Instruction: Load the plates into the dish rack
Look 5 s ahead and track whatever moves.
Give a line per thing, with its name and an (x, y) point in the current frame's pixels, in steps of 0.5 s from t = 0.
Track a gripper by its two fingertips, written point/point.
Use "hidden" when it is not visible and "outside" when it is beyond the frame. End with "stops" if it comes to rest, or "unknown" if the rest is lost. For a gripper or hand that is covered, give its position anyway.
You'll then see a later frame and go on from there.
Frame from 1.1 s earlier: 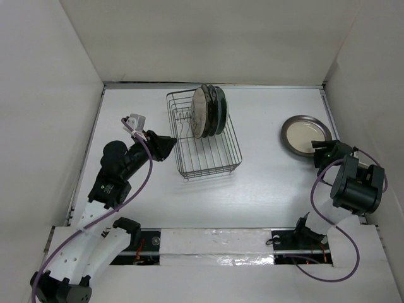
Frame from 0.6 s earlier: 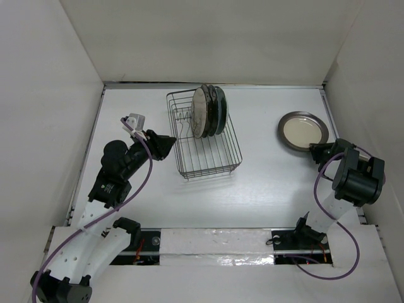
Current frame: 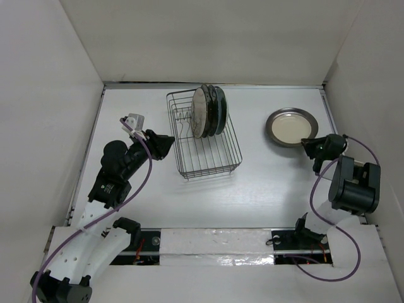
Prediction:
cream plate with metallic rim: (292, 128) (280, 85) (223, 64) (192, 80) (189, 85) hidden hidden hidden (186, 114) stops
robot's left gripper: (168, 136)/(174, 137) (167, 136)/(173, 137) (158, 132)/(169, 134) (153, 132)/(164, 133) (151, 132)/(163, 133) (152, 132)/(163, 133) (152, 132)/(163, 133) (152, 132)/(163, 133) (150, 132)/(161, 132) stops
robot's right gripper: (302, 139)/(302, 139) (294, 96)/(294, 96) (243, 68)/(243, 68) (207, 77)/(207, 77) (204, 86)/(204, 86) (201, 99)/(201, 99) (200, 105)/(200, 105) (196, 111)/(197, 111) (186, 123)/(190, 122) (181, 128)/(192, 127) (196, 113)/(220, 112)

